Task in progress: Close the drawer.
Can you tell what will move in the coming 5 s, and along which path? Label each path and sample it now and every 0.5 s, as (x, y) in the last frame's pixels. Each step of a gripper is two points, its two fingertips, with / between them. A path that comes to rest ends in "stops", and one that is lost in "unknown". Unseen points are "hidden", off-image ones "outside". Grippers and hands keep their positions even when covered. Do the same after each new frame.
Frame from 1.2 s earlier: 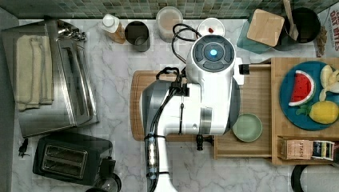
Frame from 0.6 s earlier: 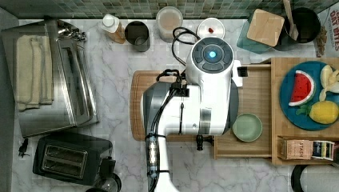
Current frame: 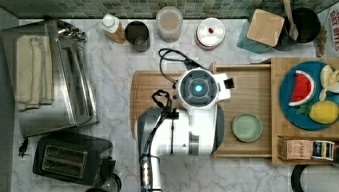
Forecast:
wooden drawer with black handle: (240, 111) (240, 111) (240, 111) (240, 111) (240, 111) (240, 111) (243, 111) (249, 111) (267, 111) (291, 110) (297, 110)
small green bowl: (247, 127) (247, 127) (247, 127) (247, 127) (247, 127) (247, 127) (250, 127) (256, 127) (263, 127) hidden hidden
robot gripper: (194, 95)/(195, 100) (175, 99)/(176, 102) (179, 99)/(180, 103) (183, 100)/(185, 104) (188, 103)/(189, 106) (193, 105)/(195, 109) (198, 107)/(200, 111) (204, 108)/(206, 111) (224, 108)/(226, 112) (248, 108)/(250, 111) (254, 107)/(256, 110)

